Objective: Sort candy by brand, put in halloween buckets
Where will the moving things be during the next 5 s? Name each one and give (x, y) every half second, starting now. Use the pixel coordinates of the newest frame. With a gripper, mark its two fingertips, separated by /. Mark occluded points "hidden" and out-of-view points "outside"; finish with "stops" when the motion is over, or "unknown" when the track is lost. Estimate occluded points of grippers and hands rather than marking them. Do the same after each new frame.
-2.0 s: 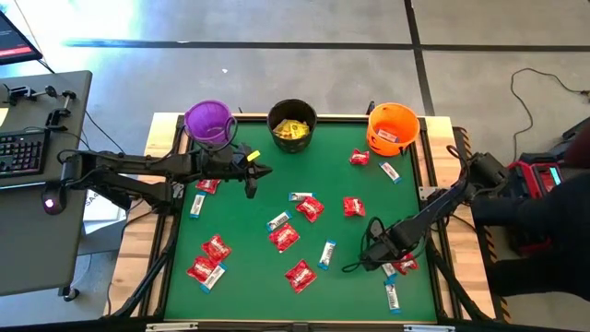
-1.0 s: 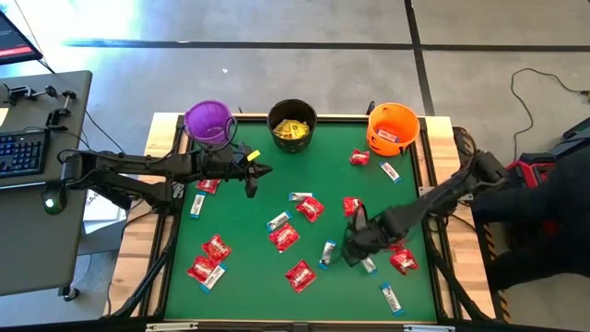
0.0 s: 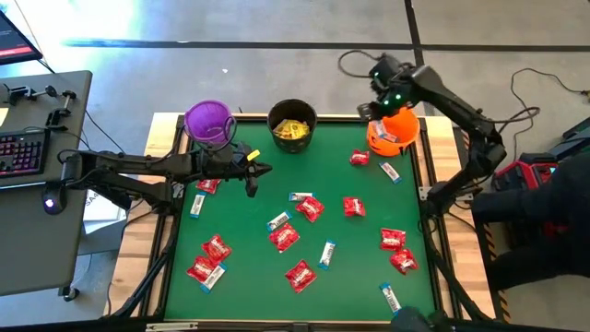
blue and white candy bar: (380, 127) (395, 131) (392, 135) (390, 136) (389, 136) hidden (389, 136) stops
robot's left gripper: (272, 168)/(272, 168) (272, 168)/(272, 168) (272, 168)/(272, 168) (272, 168)/(272, 169) (272, 169)/(272, 169) (271, 173)/(271, 173) (264, 198)/(264, 201) (271, 214)/(273, 224) (269, 221)/(273, 231) (267, 228)/(268, 231) (268, 226)/(268, 226)
robot's right gripper: (372, 118)/(376, 117) (389, 123)/(393, 122) (388, 129)/(393, 128) (387, 131)/(397, 130) (378, 117)/(390, 112) (352, 171)/(360, 162) (345, 207)/(352, 198) (342, 207)/(348, 197) stops

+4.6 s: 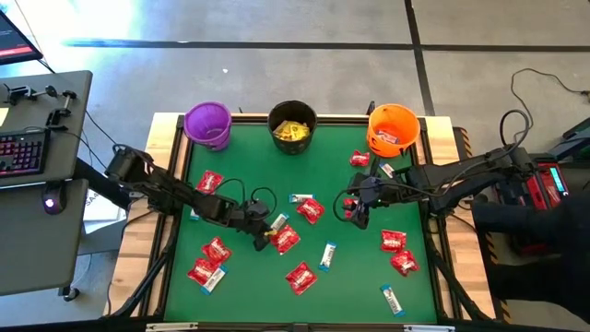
robot's left gripper: (267, 231)/(267, 231) (269, 225)/(269, 225) (278, 212)/(278, 212) (264, 219)/(266, 225) (262, 225)/(268, 235) (260, 226)/(266, 235) (261, 230)/(262, 231) (266, 225)/(266, 225) (269, 223)/(269, 223) stops
robot's right gripper: (343, 207)/(347, 194) (341, 206)/(345, 194) (313, 213)/(316, 200) (311, 218)/(314, 205) (311, 218)/(314, 205) (312, 218)/(315, 205) (312, 215)/(315, 203) (307, 218)/(311, 207) (292, 220)/(298, 213) (288, 211)/(294, 205) (286, 216)/(291, 210)

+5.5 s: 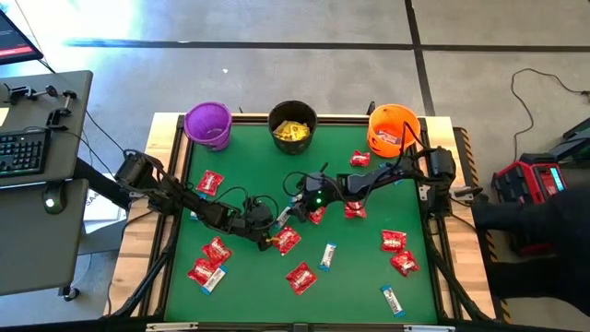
blue and white candy bar: (282, 217) (283, 215) (284, 212) (284, 209) (286, 201) (289, 193) (338, 150) (377, 126) (386, 128) (384, 132) (384, 134)
robot's left gripper: (272, 222)/(272, 222) (275, 221)/(275, 221) (278, 216)/(278, 216) (280, 215)/(280, 215) (280, 213)/(282, 216) (281, 195)/(284, 200) (279, 179)/(282, 184) (280, 180)/(282, 185) (280, 176)/(282, 181) (279, 172)/(281, 176) (279, 172)/(281, 176)
robot's right gripper: (286, 213)/(290, 209) (286, 213)/(290, 210) (286, 213)/(289, 210) (287, 208)/(288, 208) (286, 206)/(287, 206) (293, 189)/(293, 188) (336, 148)/(337, 148) (388, 121)/(389, 121) (400, 128)/(401, 128) (398, 130)/(402, 130) (395, 124)/(407, 123)

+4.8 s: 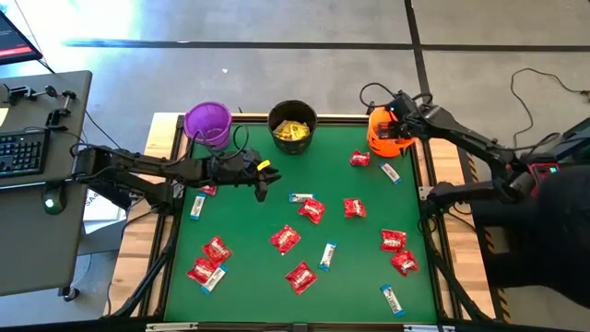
blue and white candy bar: (390, 172) (390, 172) hidden (390, 172) (390, 172) hidden hidden hidden (382, 176) (375, 174) (376, 152)
robot's right gripper: (394, 130)/(405, 130) (390, 125)/(401, 123) (382, 168)/(391, 162) (379, 188)/(388, 184) (384, 188)/(393, 184) (387, 178)/(400, 174) (383, 173)/(397, 169) (377, 178)/(388, 174) (378, 180)/(382, 179) (368, 180)/(372, 179) (349, 163)/(352, 161)

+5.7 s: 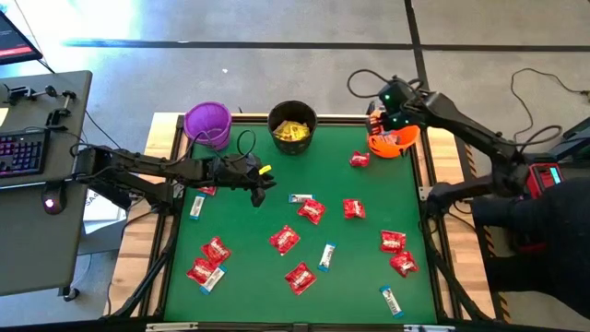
blue and white candy bar: (376, 122) (384, 131) (386, 137) stops
robot's left gripper: (274, 179)/(276, 184) (274, 179)/(276, 184) (274, 178)/(276, 183) (277, 173)/(279, 178) (278, 178)/(279, 181) (275, 197)/(275, 197) (275, 194)/(275, 195) (262, 224)/(262, 224) (238, 264)/(238, 264) (219, 280)/(220, 282) (214, 270)/(222, 277)
robot's right gripper: (383, 122)/(383, 122) (388, 129)/(389, 129) (385, 114)/(393, 112) (363, 127)/(364, 126) (343, 153)/(343, 153) (334, 176)/(336, 173) (324, 196)/(328, 190) stops

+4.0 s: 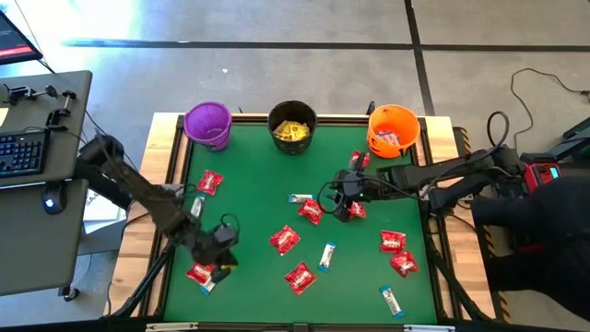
blue and white candy bar: (213, 279) hidden hidden hidden (218, 279) (223, 272) (240, 229) (257, 186) (274, 147) (287, 132) (292, 132)
robot's left gripper: (238, 264)/(238, 264) (219, 280)/(220, 282) (214, 270)/(222, 277) (213, 269)/(222, 275) (221, 270)/(224, 272) (230, 265)/(230, 265) (254, 231)/(254, 231) (270, 175)/(270, 175) (272, 139)/(272, 139) (285, 124)/(285, 124) (289, 127)/(289, 127)
robot's right gripper: (327, 195)/(329, 188) (327, 194)/(329, 187) (327, 194)/(329, 187) (327, 194)/(329, 187) (327, 194)/(329, 187) (327, 194)/(329, 187) (323, 195)/(325, 188) (321, 189)/(324, 182) (316, 180)/(320, 175) (302, 156)/(307, 151) (283, 141)/(292, 133)

